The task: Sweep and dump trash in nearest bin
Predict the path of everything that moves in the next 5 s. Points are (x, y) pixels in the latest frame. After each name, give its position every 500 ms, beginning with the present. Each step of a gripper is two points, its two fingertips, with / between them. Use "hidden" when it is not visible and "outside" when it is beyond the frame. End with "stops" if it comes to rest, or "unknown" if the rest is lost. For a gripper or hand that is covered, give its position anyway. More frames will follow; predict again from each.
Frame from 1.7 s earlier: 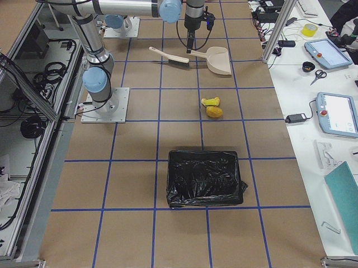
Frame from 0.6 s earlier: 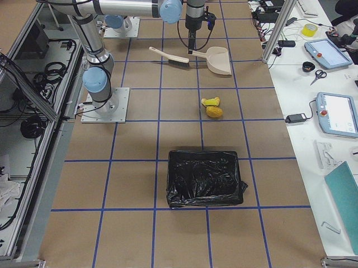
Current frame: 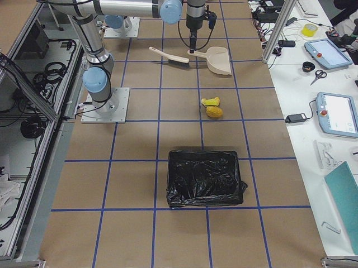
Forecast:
robot's left gripper: outside outside outside (175, 2)/(172, 8) (170, 15)/(165, 22) (164, 30)/(159, 36) (162, 38)/(157, 45) (161, 43)/(155, 50) (160, 46)/(155, 53) (160, 48)/(155, 54) (159, 49)/(156, 53)
robot's right gripper: (193, 42)/(192, 53) (192, 42)/(191, 53) (195, 42)/(194, 53) (205, 44)/(205, 55) (211, 43)/(212, 53) (205, 44)/(206, 52) (199, 50)/(200, 58) (198, 50)/(198, 58) (197, 51)/(198, 59) stops

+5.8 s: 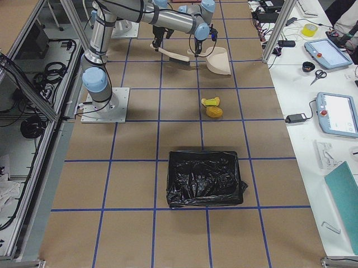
beige dustpan: (216, 59) (222, 57) (228, 55) (232, 63) (231, 78) (228, 93) (225, 107) (222, 114) (219, 121) (217, 126) (216, 127)
beige hand brush: (173, 56) (174, 52) (175, 49) (188, 43) (196, 43) (201, 46) (205, 50) (207, 58) (208, 67) (208, 74) (206, 80)
robot's left gripper: (159, 48)/(157, 51) (159, 45)/(158, 48) (159, 43)/(158, 45) (169, 37)/(168, 39) (182, 30)/(181, 33) (191, 37)/(191, 39) (194, 44)/(194, 46) (196, 55)/(196, 57) (195, 64)/(196, 67) (194, 72)/(194, 75) (192, 80)/(193, 82)
robot's right gripper: (196, 54)/(196, 57) (198, 52)/(198, 55) (204, 50)/(205, 53) (208, 61)/(211, 64) (211, 78)/(215, 82) (209, 97)/(215, 100) (204, 115)/(210, 118) (206, 131)/(213, 134) (211, 138)/(218, 139) (211, 141)/(218, 143) (209, 142)/(215, 144)

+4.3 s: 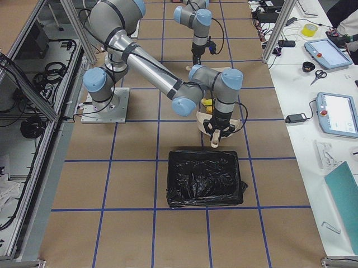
beige dustpan: (218, 125) (217, 126) (216, 127) (214, 128) (212, 126) (211, 126) stops
beige hand brush: (209, 71) (207, 77) (204, 83) (202, 89) (201, 95) (200, 101) (196, 109) (193, 110) (195, 103) (200, 90) (207, 89)
orange-yellow potato-like lump: (214, 112) hidden hidden hidden hidden hidden (219, 119) stops
robot's left gripper: (194, 69)/(195, 72) (193, 77)/(194, 79) (190, 82)/(191, 85) (185, 87)/(186, 89) (184, 94)/(185, 96) (185, 101)/(187, 103) (181, 108)/(183, 110) (176, 109)/(177, 111) (173, 105)/(175, 107) (183, 92)/(184, 94) (192, 89)/(192, 92)
robot's right gripper: (211, 140)/(218, 141) (210, 142)/(216, 144) (208, 143)/(214, 144) (207, 142)/(214, 144) (205, 142)/(211, 144) stops

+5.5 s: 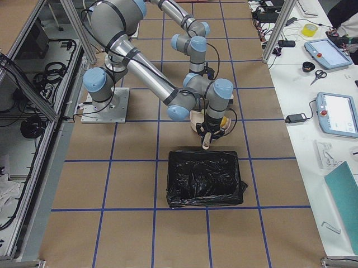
beige dustpan: (210, 124) (210, 124) (210, 124) (211, 124) (213, 125) (212, 127) (209, 130) (206, 135) (195, 155) (196, 169) (196, 174)
beige hand brush: (214, 95) (207, 101) (200, 106) (201, 99) (210, 80) (206, 66) (195, 57) (184, 48) (181, 52) (179, 53) (178, 54)
orange-yellow potato-like lump: (220, 121) (221, 122) (222, 123) (223, 123) (225, 125) (225, 126) (223, 128) (221, 131) (210, 148) (213, 163) (214, 168)
robot's left gripper: (195, 96)/(195, 99) (192, 102)/(192, 105) (185, 108)/(185, 110) (180, 105)/(181, 107) (189, 82)/(190, 84) (195, 55)/(196, 57) (180, 43)/(180, 46) (168, 43)/(168, 45) (166, 47)/(165, 49) (164, 48)/(164, 50) (162, 49)/(161, 51)
robot's right gripper: (203, 141)/(209, 143) (203, 141)/(209, 143) (203, 141)/(209, 143) (202, 141)/(208, 142) (203, 142)/(209, 144) (204, 138)/(211, 140) (205, 140)/(212, 141) (196, 156)/(204, 157) (185, 177)/(194, 178) (189, 196)/(198, 197) (190, 200)/(199, 201)

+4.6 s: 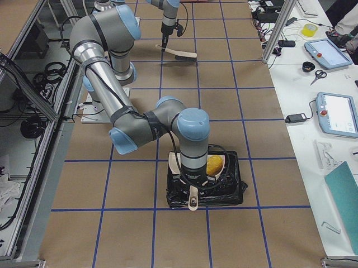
beige dustpan: (196, 170) (196, 174) (197, 178) (197, 181) (196, 181) (198, 178) (200, 173) (202, 168) (212, 142) (224, 111) (236, 80)
orange-yellow potato-like lump: (213, 165) (214, 168) (214, 171) (215, 173) (215, 171) hidden hidden hidden hidden hidden (213, 167)
robot's left gripper: (164, 48)/(163, 51) (162, 49)/(161, 51) (161, 49)/(161, 52) (161, 49)/(161, 52) (164, 46)/(163, 51) (178, 31)/(177, 39) (190, 16)/(191, 24) outside/(195, 8) outside outside outside
robot's right gripper: (189, 197)/(198, 198) (191, 200)/(200, 201) (191, 202)/(200, 203) (186, 206)/(196, 208) (186, 201)/(195, 204) (183, 202)/(193, 204) (181, 202)/(191, 205) (188, 186)/(198, 188) (201, 150)/(209, 153) (207, 111)/(214, 114) (214, 81)/(219, 83)

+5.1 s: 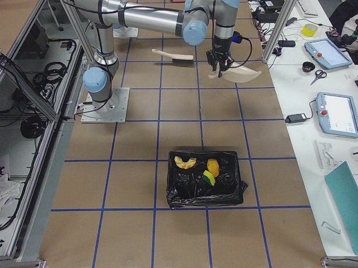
beige dustpan: (239, 73) (228, 63) (218, 54) (213, 50) (214, 53) (215, 55) stops
robot's right gripper: (214, 74)/(219, 76) (208, 52)/(211, 55) (196, 42)/(197, 45) (192, 43)/(192, 46) (194, 46)/(194, 49) (196, 49)/(197, 52) stops

